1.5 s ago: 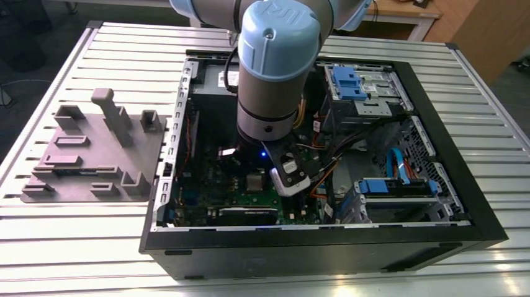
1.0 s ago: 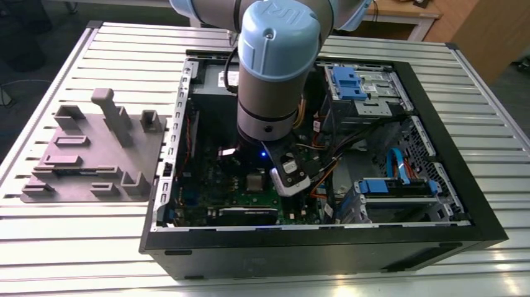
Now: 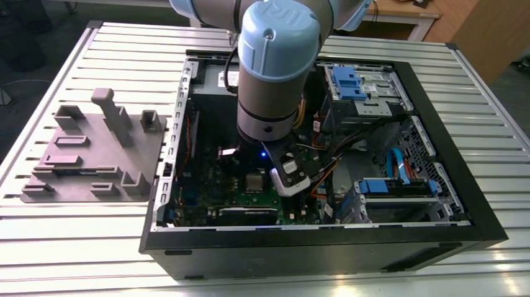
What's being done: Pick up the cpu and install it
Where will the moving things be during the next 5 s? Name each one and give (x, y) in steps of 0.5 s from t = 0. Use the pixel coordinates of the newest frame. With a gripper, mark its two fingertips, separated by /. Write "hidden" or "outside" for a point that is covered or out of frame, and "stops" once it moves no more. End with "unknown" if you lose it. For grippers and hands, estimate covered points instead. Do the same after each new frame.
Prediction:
gripper: (270, 186)/(248, 186) (270, 186)/(248, 186) (268, 186)/(250, 186) (268, 186)/(250, 186) (270, 186)/(249, 186) (270, 185)/(249, 185) (269, 183)/(251, 182) (264, 182)/(255, 182) (260, 182)/(260, 182) stops

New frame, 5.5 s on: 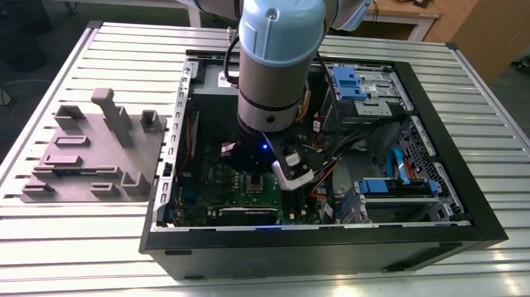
gripper: (260, 181)/(260, 181) (260, 180)/(260, 180) (260, 177)/(260, 177) (260, 174)/(260, 174) stops

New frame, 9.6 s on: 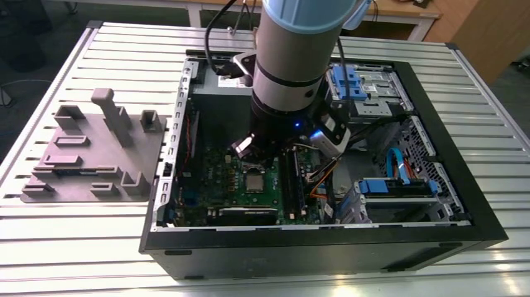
gripper: (269, 166)/(269, 166) (269, 166)/(269, 166) (269, 166)/(269, 166) (269, 166)/(269, 166) (269, 166)/(268, 166) (270, 163)/(270, 163) (273, 156)/(273, 156) stops

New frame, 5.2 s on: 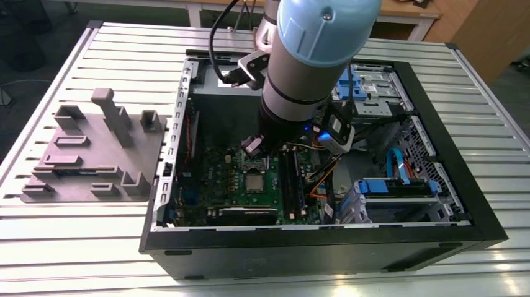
gripper: (273, 154)/(273, 154) (272, 155)/(272, 155) (275, 153)/(275, 153) (277, 150)/(277, 150) (278, 148)/(278, 148) stops

